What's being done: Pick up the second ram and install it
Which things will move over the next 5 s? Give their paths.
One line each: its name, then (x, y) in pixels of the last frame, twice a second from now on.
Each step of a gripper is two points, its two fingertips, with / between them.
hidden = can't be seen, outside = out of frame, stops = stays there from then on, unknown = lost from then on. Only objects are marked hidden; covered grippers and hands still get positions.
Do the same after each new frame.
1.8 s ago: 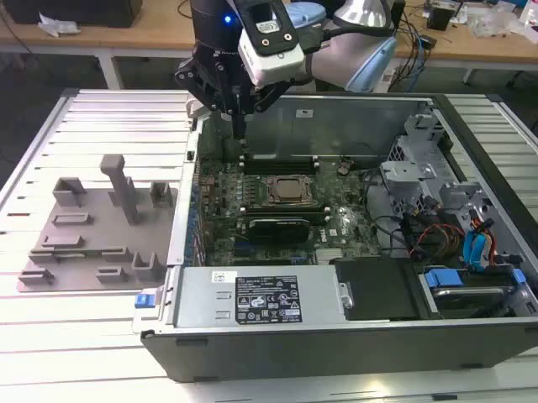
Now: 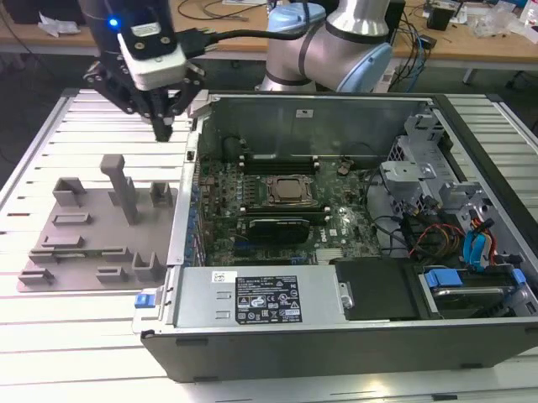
gripper: (164, 141)/(164, 141) (129, 142)/(129, 142) (98, 143)/(98, 143) (77, 143)/(77, 143) (56, 144)/(56, 144) (46, 160)/(46, 160) (38, 172)/(38, 172) stops

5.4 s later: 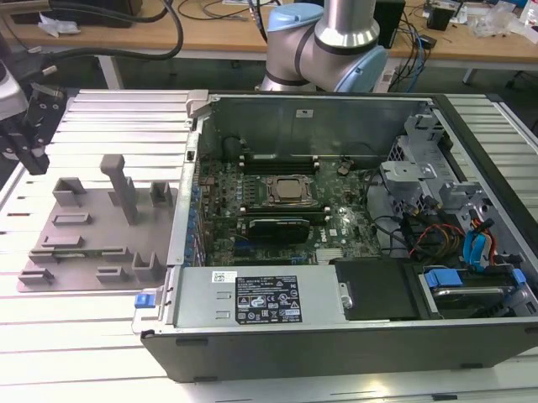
gripper: (36, 172)/(36, 172) (35, 172)/(35, 172) (33, 172)/(33, 172) (32, 172)/(32, 172) (31, 172)/(31, 172) (29, 173)/(29, 173) (28, 173)/(28, 173) stops

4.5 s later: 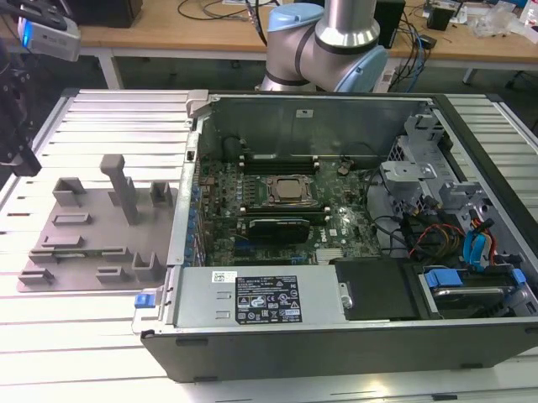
gripper: (26, 174)/(26, 174) (25, 175)/(25, 175) (24, 176)/(24, 176) (24, 176)/(24, 176) (25, 176)/(25, 176) (26, 175)/(26, 175) (27, 175)/(27, 175) (27, 175)/(27, 175) (27, 175)/(27, 175) (33, 167)/(21, 184) (34, 166)/(20, 184)

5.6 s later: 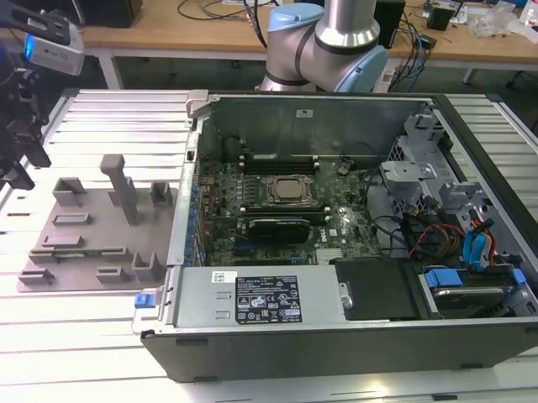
gripper: (36, 170)/(22, 189) (38, 172)/(24, 191) (41, 180)/(28, 198) (43, 184)/(30, 202) (43, 185)/(31, 204) (44, 188)/(32, 207) (46, 191)/(34, 210) (47, 193)/(35, 212) (48, 196)/(37, 215) (50, 199)/(39, 218) (51, 201)/(40, 220)

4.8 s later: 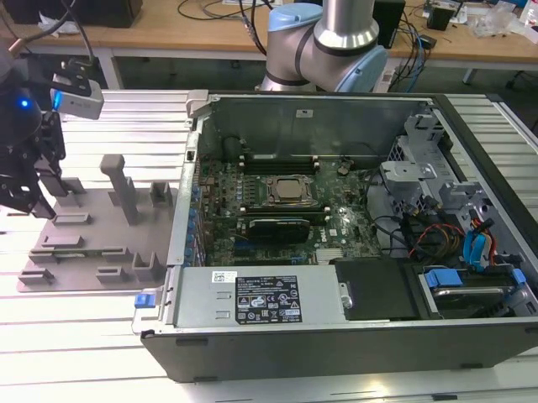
gripper: (51, 200)/(40, 219) (52, 203)/(41, 221) (53, 206)/(43, 224) (55, 208)/(44, 226) (56, 210)/(45, 228) (57, 211)/(46, 230) (58, 213)/(47, 232) (58, 215)/(48, 233) (59, 217)/(49, 235) stops

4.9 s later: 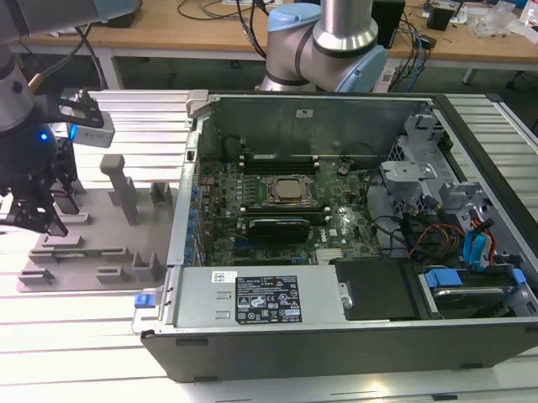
gripper: (61, 220)/(51, 238) (62, 222)/(52, 240) (62, 223)/(53, 242) (63, 224)/(53, 243) (64, 227)/(55, 245) (66, 230)/(57, 249) (66, 232)/(58, 251) (66, 233)/(58, 251) (67, 234)/(59, 252) (68, 236)/(60, 255) (71, 243)/(64, 261)

